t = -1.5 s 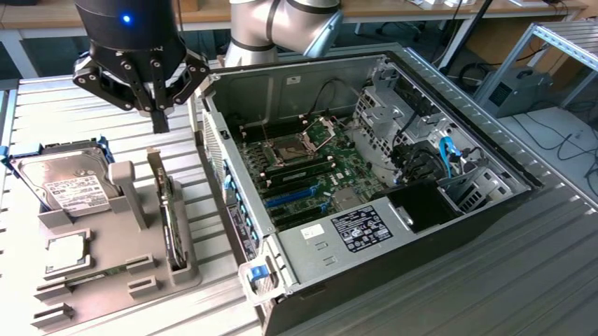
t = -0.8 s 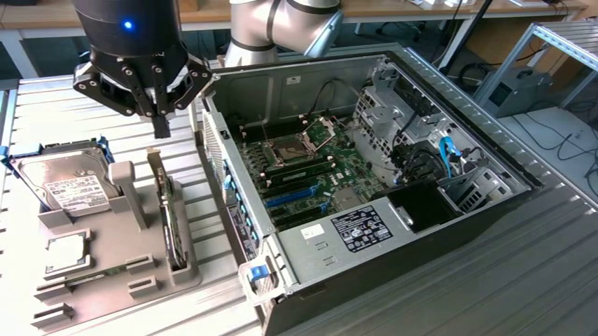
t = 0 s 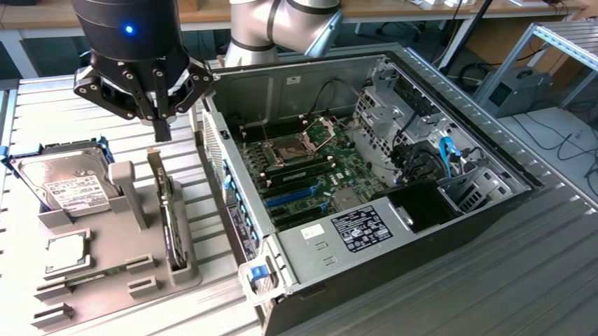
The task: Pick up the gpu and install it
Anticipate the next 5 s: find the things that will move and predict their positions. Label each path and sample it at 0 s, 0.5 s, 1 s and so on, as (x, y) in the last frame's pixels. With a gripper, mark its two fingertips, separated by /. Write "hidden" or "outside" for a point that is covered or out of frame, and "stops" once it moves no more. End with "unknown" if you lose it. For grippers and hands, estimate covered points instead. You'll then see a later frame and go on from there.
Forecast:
gripper: (228, 122)/(227, 122) (228, 124)/(228, 124) (229, 125)/(228, 125) (229, 127)/(228, 127) (229, 129)/(229, 129) (230, 131)/(229, 131) (230, 133)/(230, 133) (231, 135)/(230, 135) (231, 136)/(231, 137) (232, 139)/(231, 139) (232, 142)/(232, 142)

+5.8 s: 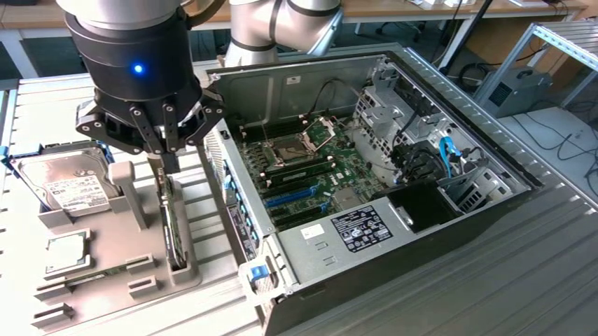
gripper: (234, 148)/(233, 148) (234, 151)/(234, 151) (234, 151)/(234, 151) (235, 151)/(234, 151) (242, 151)/(226, 152) (247, 150)/(221, 152) (247, 151)/(221, 153) (246, 154)/(220, 156) (245, 157)/(219, 160) (245, 160)/(219, 163) (243, 163)/(218, 166)

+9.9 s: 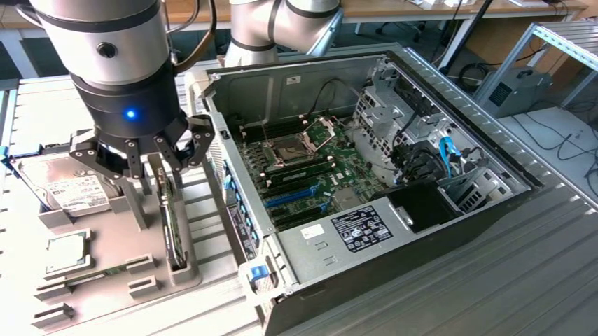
gripper: (235, 166)/(211, 169) (235, 168)/(212, 170) (235, 170)/(212, 172) (235, 171)/(212, 174) (235, 173)/(212, 175) (235, 174)/(212, 177) (235, 176)/(213, 178) (236, 178)/(213, 180) stops

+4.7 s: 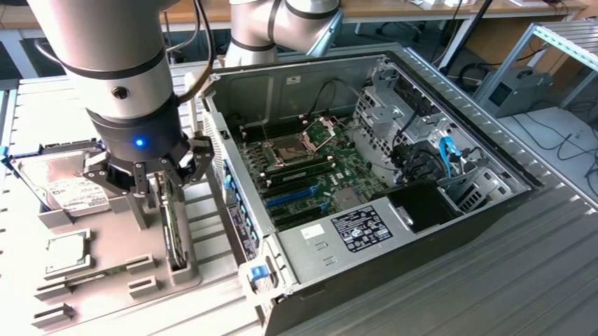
gripper: (235, 181)/(213, 183) (235, 183)/(213, 185) (235, 185)/(213, 188) (233, 186)/(212, 188) (232, 187)/(211, 190) (232, 190)/(211, 192) (232, 192)/(211, 194) (232, 192)/(211, 195) (232, 194)/(211, 196) stops

